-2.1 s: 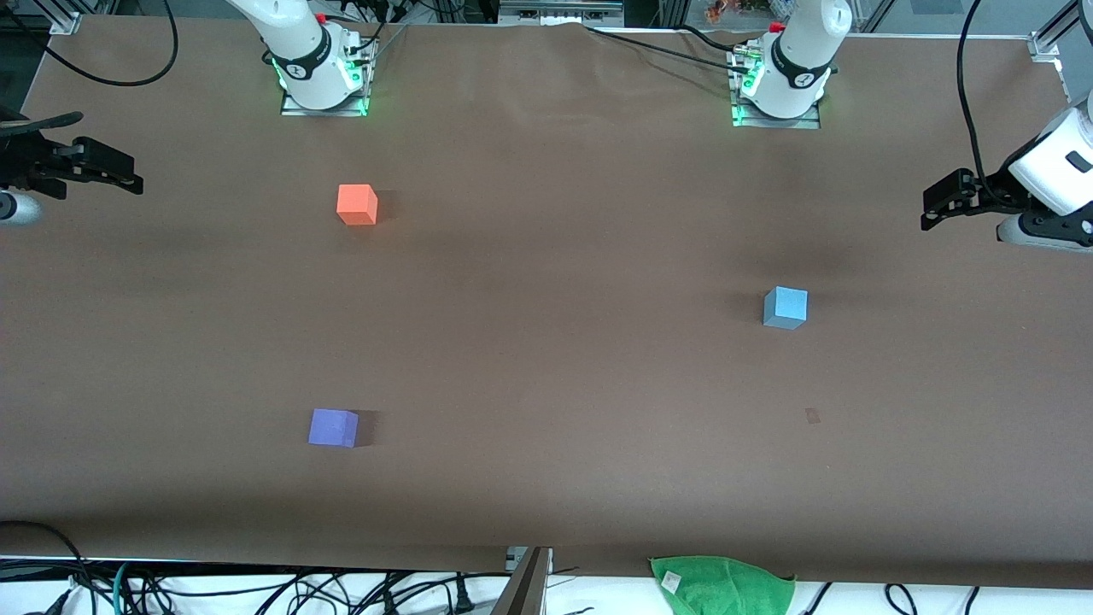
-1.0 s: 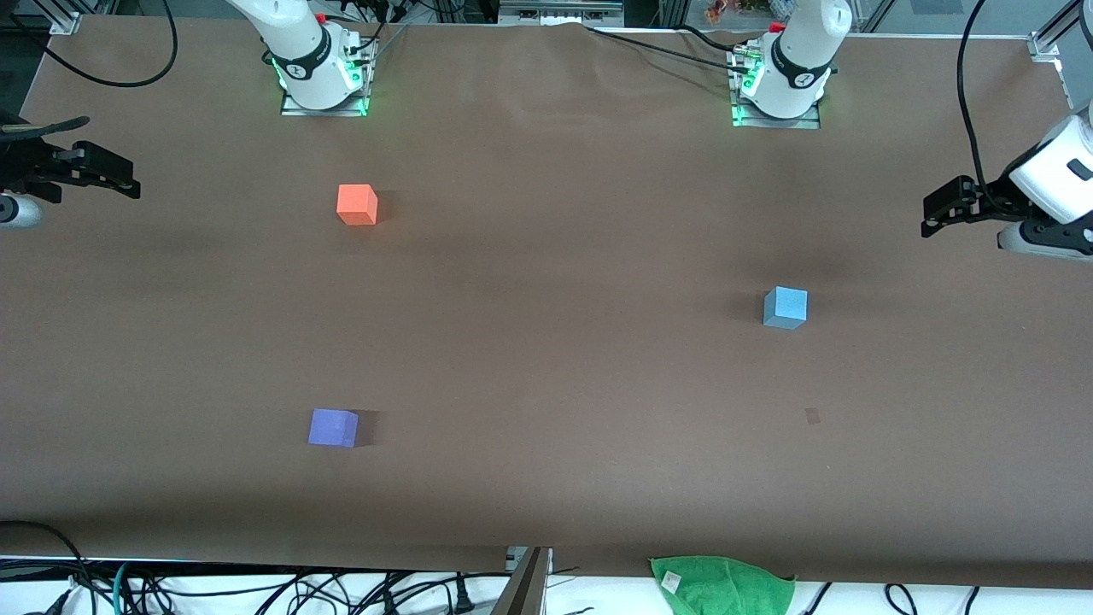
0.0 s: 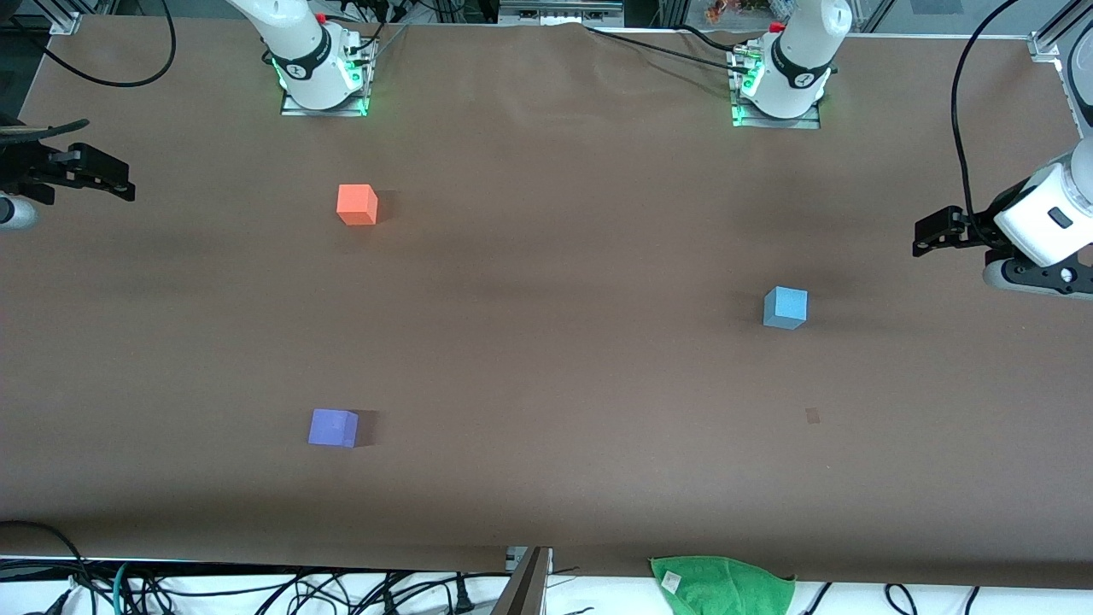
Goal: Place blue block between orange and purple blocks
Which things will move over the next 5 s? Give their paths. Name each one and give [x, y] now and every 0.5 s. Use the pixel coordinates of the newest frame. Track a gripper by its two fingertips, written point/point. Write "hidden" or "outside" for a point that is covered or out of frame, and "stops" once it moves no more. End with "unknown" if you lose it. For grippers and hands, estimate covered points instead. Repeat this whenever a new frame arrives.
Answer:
robot's left gripper: [917, 247]/[985, 256] [893, 226]/[954, 235] [835, 298]/[888, 309] [786, 305]/[832, 316] [767, 306]/[810, 317] [770, 309]/[797, 316] [751, 310]/[780, 319] [635, 291]/[665, 296] [547, 283]/[574, 288] [534, 277]/[577, 284] [641, 261]/[699, 266]

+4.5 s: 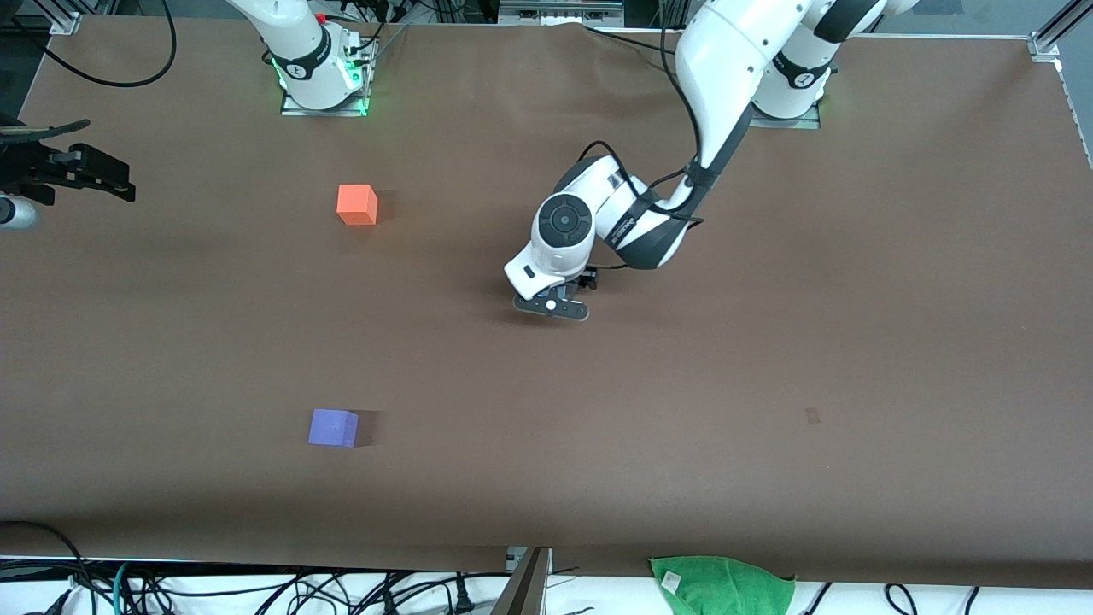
robot's left gripper: [534, 277]/[578, 284] [648, 261]/[707, 265] [831, 249]/[898, 254] [904, 234]/[974, 243] [907, 211]/[980, 218] [901, 211]/[975, 219] stops
robot's right gripper: [55, 198]/[130, 195] [56, 198]/[130, 195] [61, 206]/[135, 203] [91, 215]/[160, 209] [132, 242]/[197, 234] [187, 271]/[247, 260] [305, 299]/[362, 288] [429, 280]/[482, 278] [504, 263]/[552, 270] [534, 255]/[578, 266] [527, 262]/[570, 272]

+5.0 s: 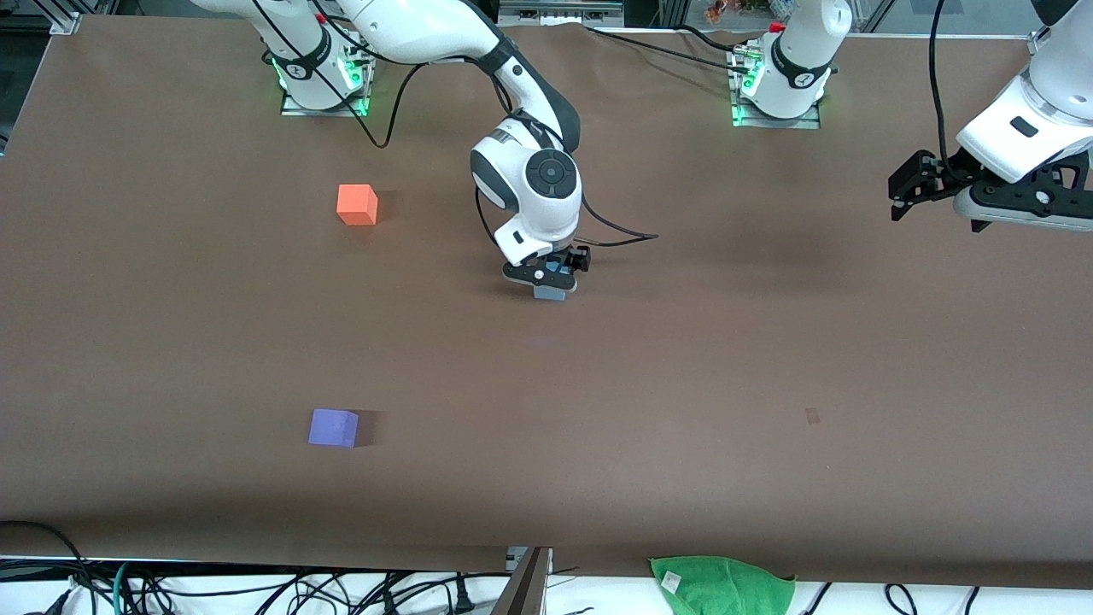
light blue block: [550, 278] [550, 278] [550, 278] [525, 286] [467, 305] [360, 312] [333, 308] [336, 306] [348, 304] stops
robot's right gripper: [527, 263]/[570, 272] [529, 266]/[571, 274] [534, 269]/[571, 276] [534, 277]/[560, 280] [459, 296]/[489, 297] [340, 304]/[370, 304] [313, 300]/[341, 301] [318, 298]/[345, 298] [335, 298]/[361, 298] [325, 300]/[366, 301] [281, 295]/[329, 292]

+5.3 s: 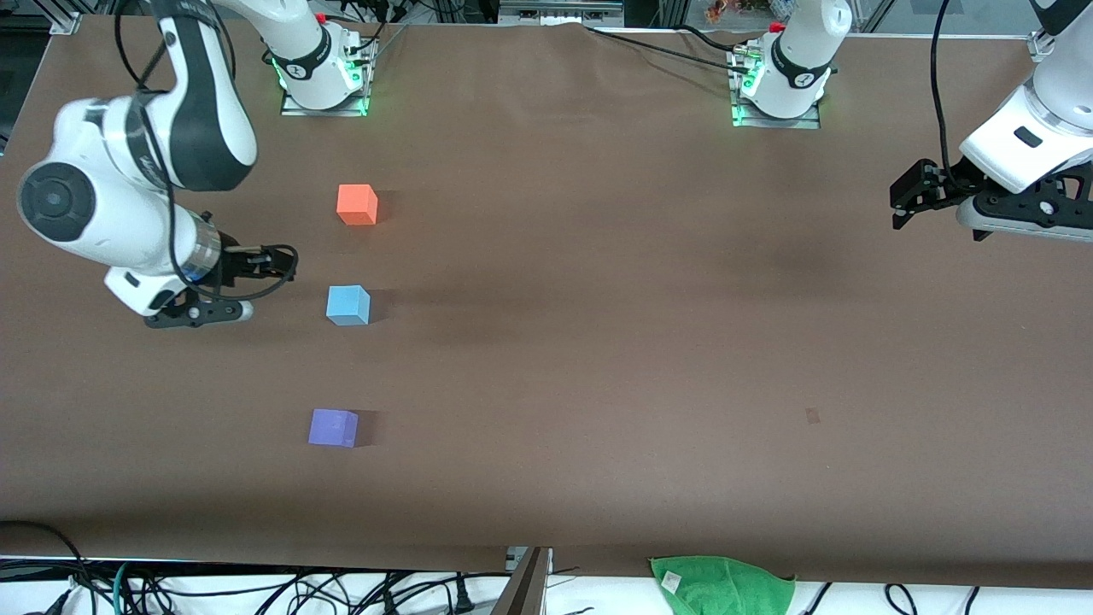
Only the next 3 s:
robot's right gripper: [232, 281]/[287, 276] [169, 252]/[233, 245] [146, 213]/[213, 206] [111, 199]/[184, 190] [74, 170]/[148, 165] [88, 167]/[161, 166] [95, 174]/[167, 173]

